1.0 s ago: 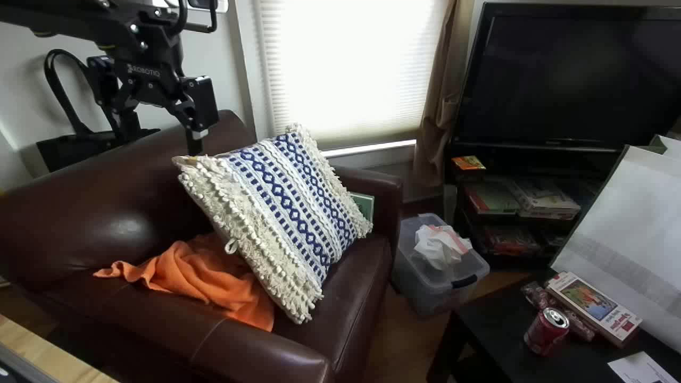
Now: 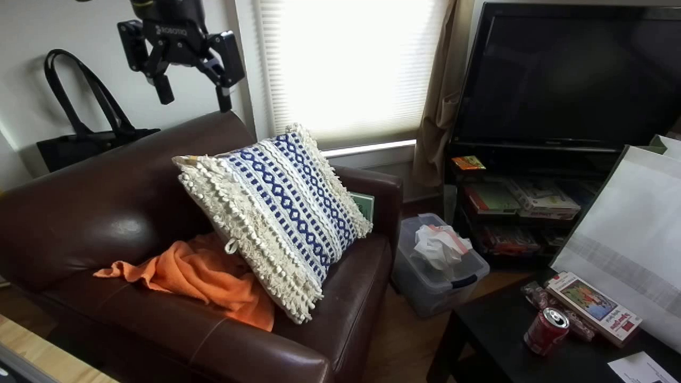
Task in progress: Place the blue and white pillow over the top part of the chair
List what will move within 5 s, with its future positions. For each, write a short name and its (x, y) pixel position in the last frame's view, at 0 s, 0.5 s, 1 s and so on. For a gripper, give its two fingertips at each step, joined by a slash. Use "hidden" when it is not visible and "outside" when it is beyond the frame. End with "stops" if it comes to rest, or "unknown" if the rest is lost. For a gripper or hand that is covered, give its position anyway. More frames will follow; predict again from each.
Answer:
blue and white pillow: (279, 214) (279, 214) (279, 214) (279, 214) (279, 214) (279, 214) (279, 214) (279, 216) (283, 221) (281, 217) (263, 192)
gripper: (226, 111)/(172, 104) (245, 76)/(200, 71) (241, 90)/(207, 83) (255, 109)/(229, 100) (258, 122)/(235, 117) (264, 146)/(242, 145) (270, 155)/(249, 154) (268, 165)/(247, 166) (262, 172)/(253, 172) (263, 166)/(259, 166) (252, 128)/(247, 129)

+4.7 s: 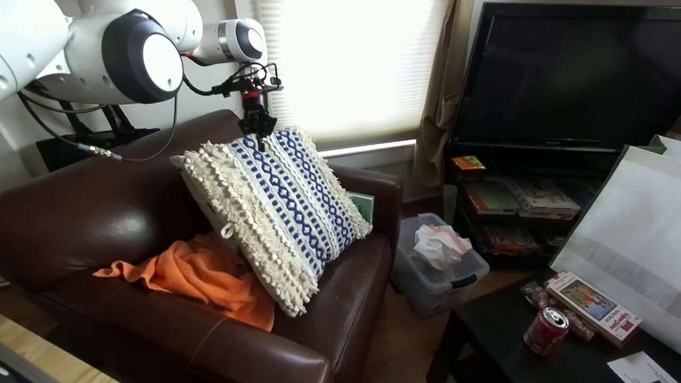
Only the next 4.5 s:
blue and white pillow: (277, 210) (251, 176) (231, 152) (222, 146) (203, 129) (192, 120) (182, 111) (173, 114) (166, 120) (166, 122)
gripper: (263, 151)/(259, 152) (236, 110)/(232, 112) (218, 93)/(213, 94) (197, 88)/(193, 91) (178, 67)/(174, 71) (179, 68)/(176, 73) (162, 50)/(159, 55) (143, 26)/(141, 32) (135, 0)/(129, 22) outside/(135, 22)

